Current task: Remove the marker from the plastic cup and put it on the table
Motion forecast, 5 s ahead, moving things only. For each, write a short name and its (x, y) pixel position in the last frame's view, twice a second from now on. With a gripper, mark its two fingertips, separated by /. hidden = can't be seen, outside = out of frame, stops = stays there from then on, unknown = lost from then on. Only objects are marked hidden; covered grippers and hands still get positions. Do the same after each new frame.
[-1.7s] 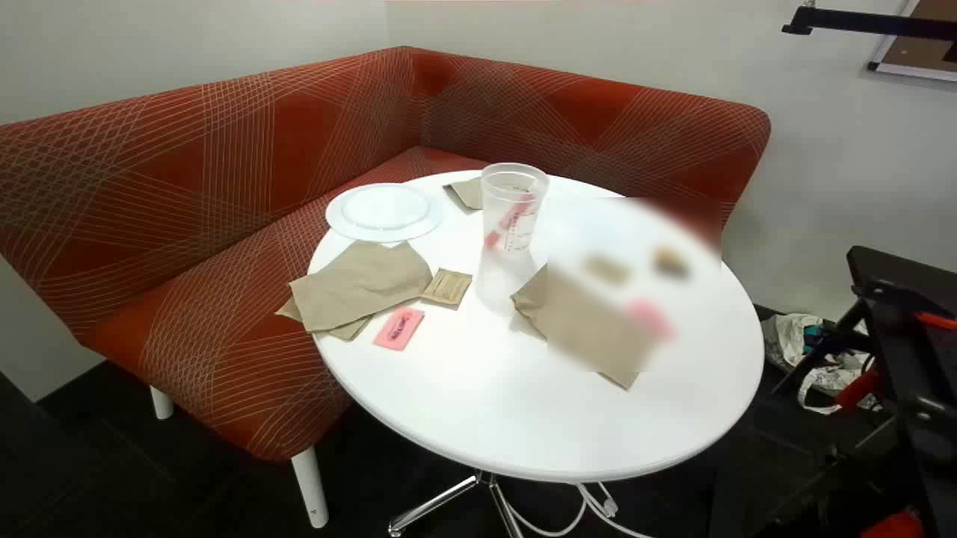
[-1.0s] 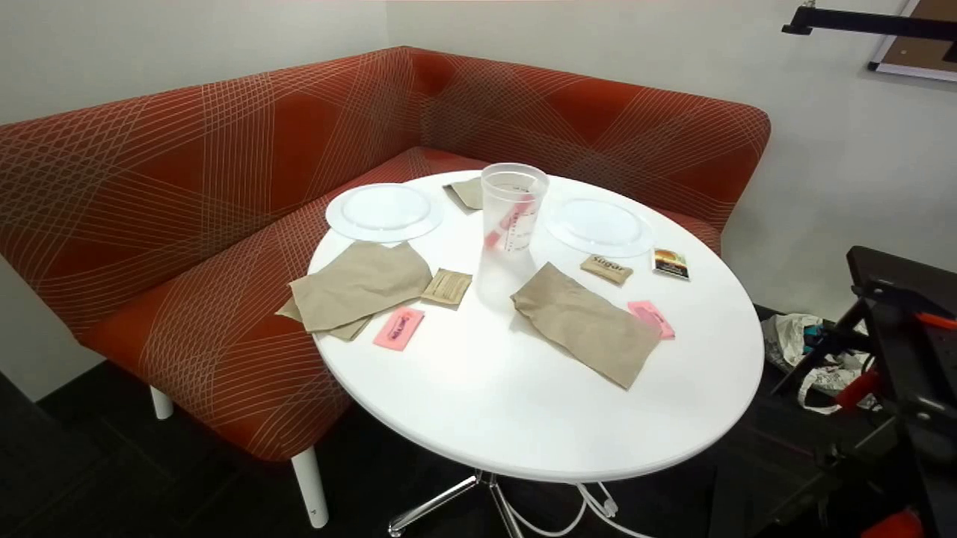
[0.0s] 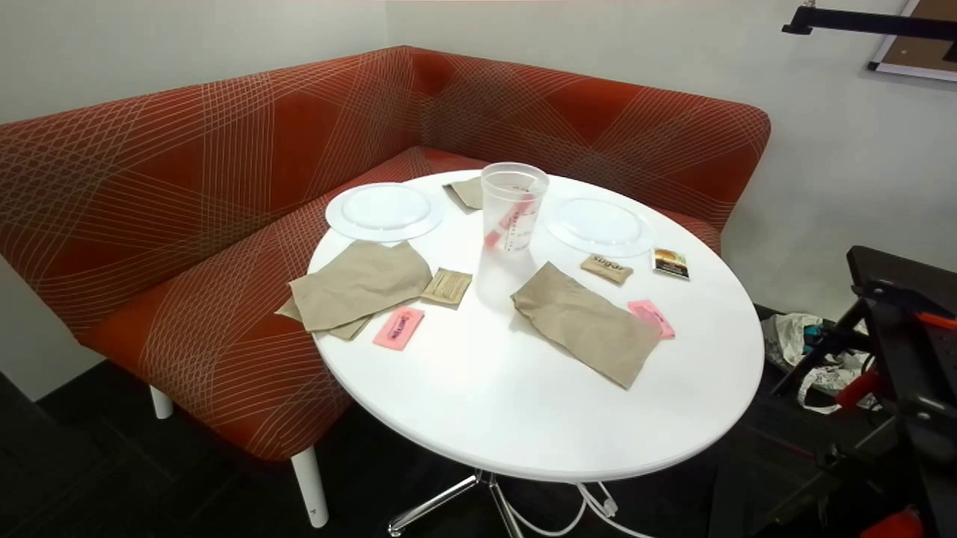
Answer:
gripper: outside outside outside outside (603, 26)/(611, 50) (551, 83)/(550, 110) (541, 91)/(538, 119) (542, 104)/(540, 132) (544, 141)/(543, 159) (537, 156)/(536, 173) (527, 167)/(525, 182)

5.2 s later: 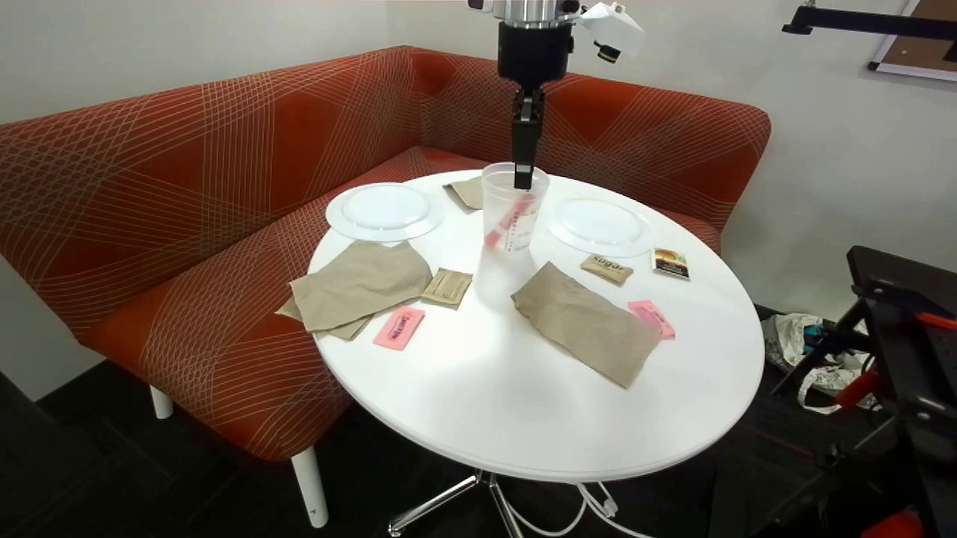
red Expo marker: (514, 215) (514, 215) (521, 220) (519, 214) (528, 177) (539, 134) (528, 126) (488, 180) (470, 245) (470, 294) (477, 315)
gripper: (525, 171)/(523, 186) (526, 184)/(524, 200) (536, 198)/(535, 213) (533, 200)/(532, 206) (525, 164)/(524, 170) (552, 102)/(552, 107) (544, 105)/(545, 112) (508, 163)/(509, 172) (493, 223)/(497, 234) (489, 276)/(494, 288) (501, 297)/(506, 309)

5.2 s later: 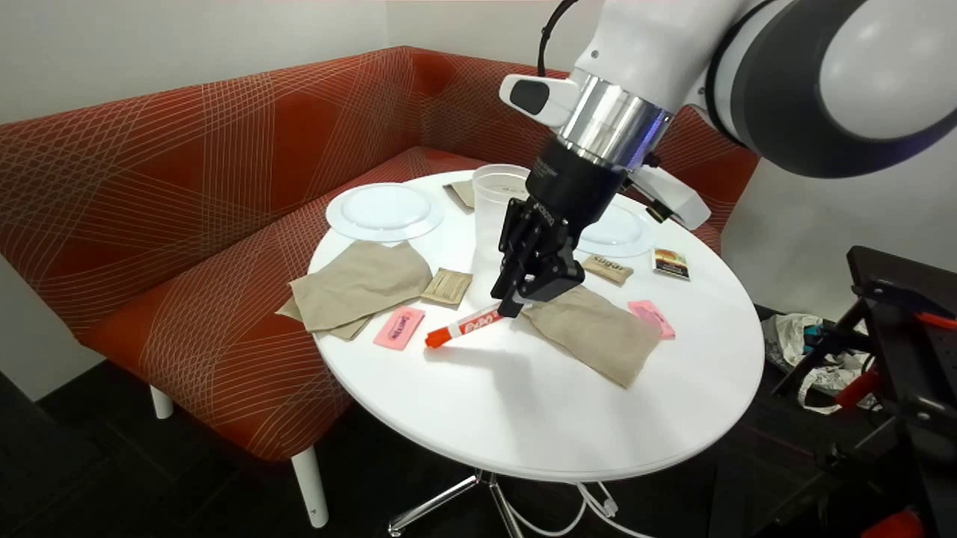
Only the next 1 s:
gripper: (500, 295)/(507, 311) (504, 289)/(528, 336) (492, 259)/(519, 315)

